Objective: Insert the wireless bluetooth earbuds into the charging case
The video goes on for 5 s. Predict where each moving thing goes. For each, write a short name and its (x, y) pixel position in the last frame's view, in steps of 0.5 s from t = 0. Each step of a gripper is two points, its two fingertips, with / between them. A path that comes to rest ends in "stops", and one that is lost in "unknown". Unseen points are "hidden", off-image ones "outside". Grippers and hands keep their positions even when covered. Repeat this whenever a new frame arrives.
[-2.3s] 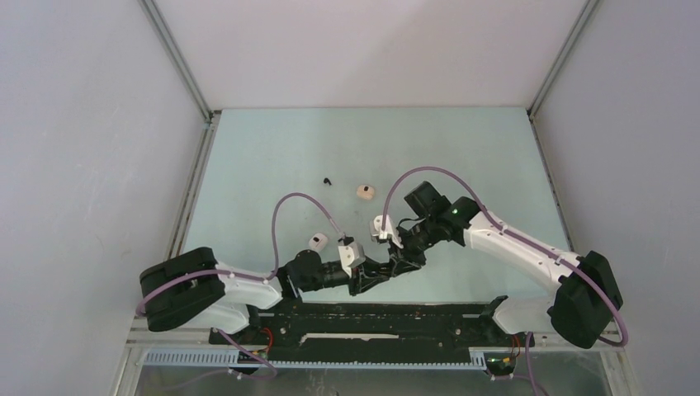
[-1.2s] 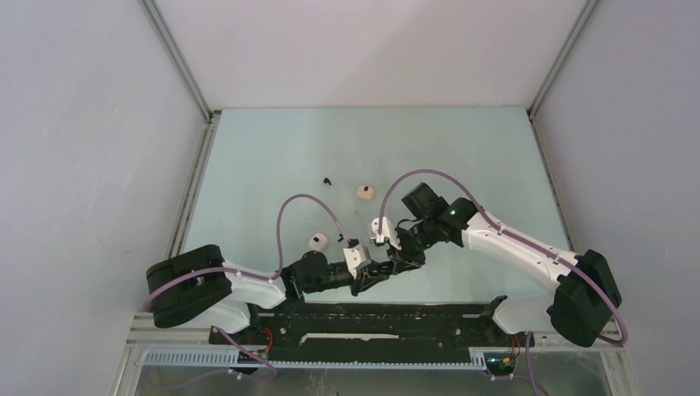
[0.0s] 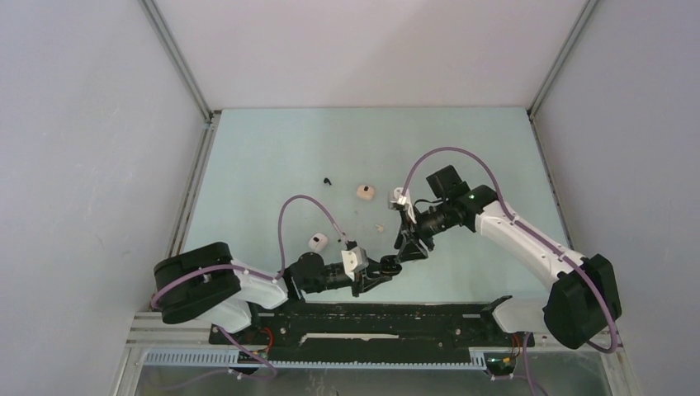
black charging case: (389, 265) (381, 263) (331, 237) (326, 238) (322, 237) (324, 237) stops
black earbud: (341, 238) (341, 236) (341, 236) (341, 236) (341, 236) (341, 236) (343, 237) (348, 238) (353, 242) (365, 252) (375, 260)
robot's left gripper: (391, 270)/(392, 276) (382, 268)/(384, 274) (336, 243)/(340, 247) (328, 243)/(332, 246) (326, 245)/(330, 249) (328, 246)/(332, 250) (329, 246)/(333, 249) stops
robot's right gripper: (396, 260)/(394, 248) (405, 245)/(404, 232) (384, 224)/(388, 216) (345, 205)/(349, 199) (337, 231)/(343, 222) (338, 236)/(345, 227) (342, 237)/(348, 229) (345, 236)/(347, 232) (349, 239)/(351, 235) (370, 260)/(370, 255) (364, 257)/(367, 242)

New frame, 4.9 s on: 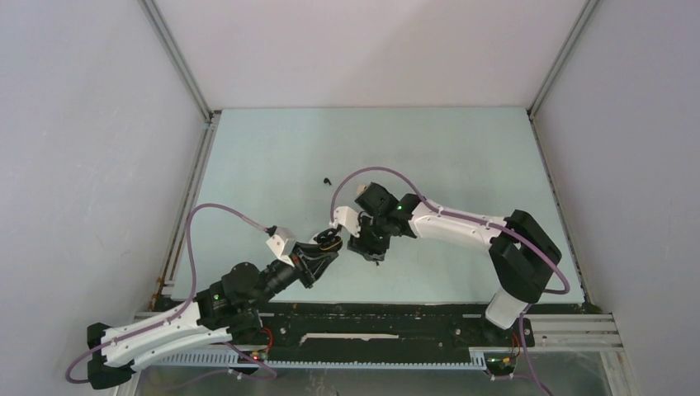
black charging case: (329, 240) (329, 240) (328, 240) (327, 240) (328, 240) (337, 237) (360, 231) (375, 228) (378, 231) stops
black earbud: (375, 260) (375, 260) (376, 261) (376, 261) (379, 256) (387, 226) (394, 180) (394, 163) (383, 203) (379, 220) (376, 224)
robot's left gripper: (334, 248)/(337, 251) (333, 248)/(337, 252) (333, 248)/(337, 252) (331, 248)/(335, 252) (331, 248)/(335, 252) (342, 249)/(346, 252) (370, 245)/(374, 249) (378, 233)/(381, 237) (380, 238)/(383, 244) stops
robot's right gripper: (367, 259)/(368, 244) (365, 255)/(369, 249) (370, 260)/(375, 254) (372, 262)/(376, 257) (373, 261)/(375, 258) (392, 207)/(395, 205) (400, 187)/(402, 183) (390, 155)/(392, 151) (382, 203)/(384, 198) (376, 224)/(377, 218) (374, 228)/(376, 223)

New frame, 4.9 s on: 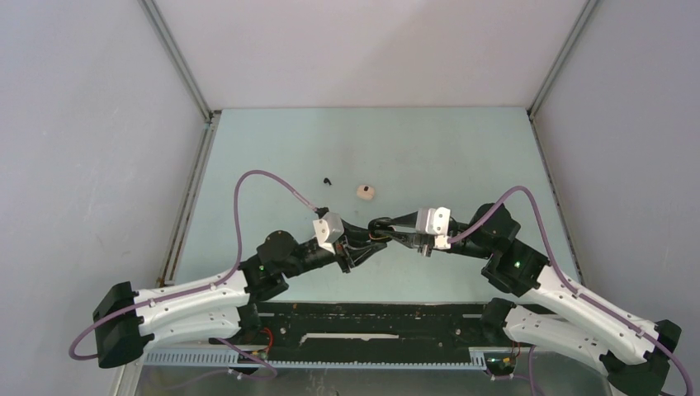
robot's right gripper: (375, 228)/(376, 222) (373, 228)/(373, 223) (370, 231)/(370, 226) (369, 230)/(370, 225) (369, 231)/(370, 225) (368, 234)/(370, 224) (368, 242)/(371, 217) (384, 215)/(389, 191) (399, 225)/(400, 218) (392, 240)/(390, 230) (388, 236)/(387, 224)

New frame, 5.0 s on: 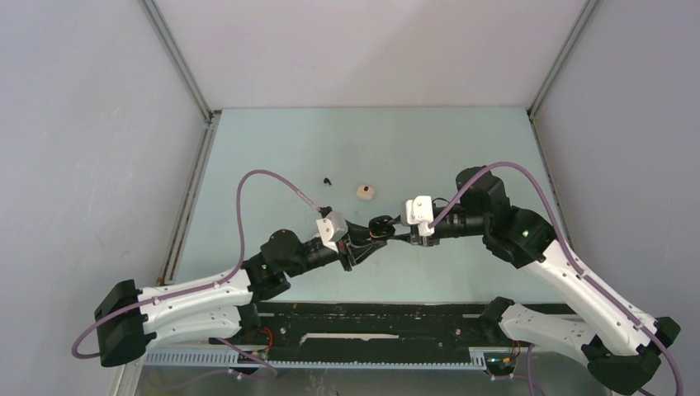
black charging case: (382, 226) (383, 230) (383, 232) (384, 233) (379, 231) (360, 222) (339, 216) (342, 216) (348, 217) stops
robot's left gripper: (383, 234)/(386, 239) (384, 237)/(387, 242) (384, 238)/(386, 244) (385, 240)/(387, 246) (382, 240)/(385, 245) (360, 225)/(364, 230) (338, 222)/(343, 226) (342, 227)/(346, 231) (350, 225)/(354, 229) stops
robot's right gripper: (388, 236)/(387, 224) (387, 238)/(386, 231) (386, 244)/(384, 235) (385, 243)/(384, 235) (387, 239)/(386, 238) (419, 264)/(419, 264) (432, 267)/(432, 266) (426, 250)/(425, 242) (438, 249)/(441, 239) (437, 252)/(439, 241) (435, 260)/(438, 249)

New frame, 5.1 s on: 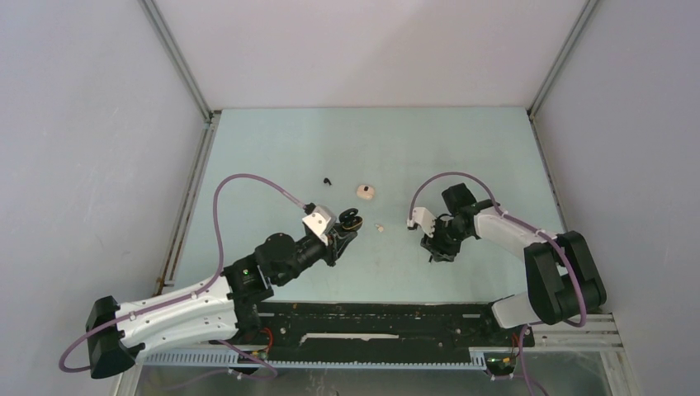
black charging case: (350, 220) (352, 219) (354, 219) (355, 221) (353, 221) (353, 222) (354, 223) (356, 222) (363, 223) stops
black earbud: (432, 258) (431, 260) (430, 262) (431, 263) (431, 263) (431, 264) (430, 262) (428, 258) hidden (385, 207) (373, 217)
robot's left gripper: (351, 227)/(356, 231) (351, 227)/(355, 231) (355, 227)/(360, 231) (356, 227)/(360, 231) (355, 230)/(359, 234) (355, 230)/(359, 234) (355, 230)/(359, 234) (357, 230)/(361, 234) (364, 230)/(368, 234) (368, 225)/(372, 230) (363, 229)/(367, 234)
robot's right gripper: (435, 259)/(437, 249) (433, 257)/(434, 250) (434, 243)/(434, 243) (436, 258)/(437, 248) (436, 263)/(435, 252) (432, 267)/(430, 257) (431, 264)/(430, 257) (431, 251)/(430, 247) (423, 186)/(423, 182) (385, 205)/(385, 201) (376, 215)/(376, 212)

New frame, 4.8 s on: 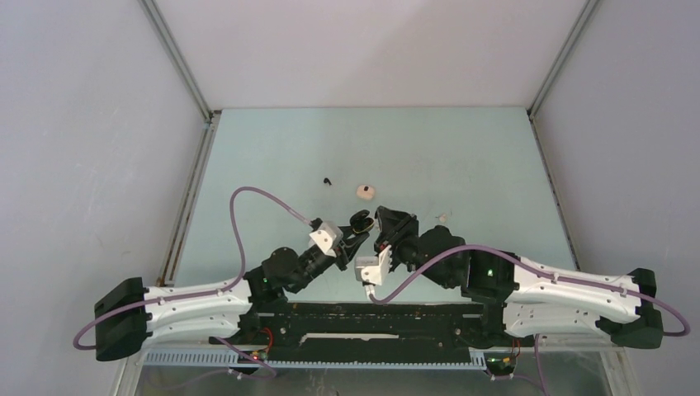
black charging case: (362, 221) (362, 226) (364, 229) (364, 231) (366, 232) (366, 233) (365, 234) (365, 236) (366, 239) (365, 240) hidden
robot's left gripper: (363, 227)/(368, 232) (365, 232)/(369, 237) (367, 235)/(370, 240) (367, 236)/(371, 241) (368, 238)/(371, 243) (368, 239)/(371, 244) (366, 241)/(370, 247) stops
robot's right gripper: (378, 213)/(377, 209) (370, 224)/(369, 221) (366, 226)/(365, 224) (363, 233)/(362, 231) (361, 236)/(360, 234) (361, 239)/(360, 236) (363, 244)/(359, 236) (364, 245)/(359, 236) (364, 246)/(357, 235) (364, 248)/(355, 231) (371, 262)/(354, 232)

